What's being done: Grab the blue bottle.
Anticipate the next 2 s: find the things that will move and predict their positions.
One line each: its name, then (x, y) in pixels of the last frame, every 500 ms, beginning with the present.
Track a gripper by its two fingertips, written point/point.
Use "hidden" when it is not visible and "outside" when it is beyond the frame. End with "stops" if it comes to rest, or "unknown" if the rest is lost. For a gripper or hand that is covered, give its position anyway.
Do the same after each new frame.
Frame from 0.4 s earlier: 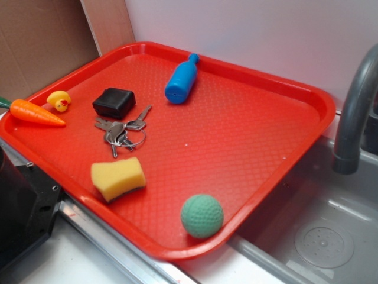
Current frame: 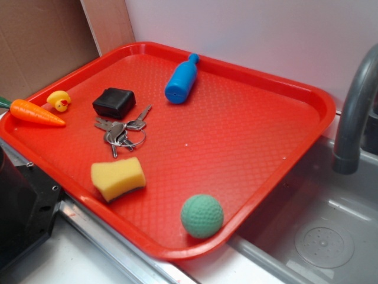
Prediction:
blue plastic bottle: (182, 80) (182, 80) (182, 80) (187, 79) (174, 80)
robot's right gripper: outside (84, 46)/(124, 58) (130, 62)/(175, 59) (170, 86)/(210, 83) (170, 85)/(202, 87)

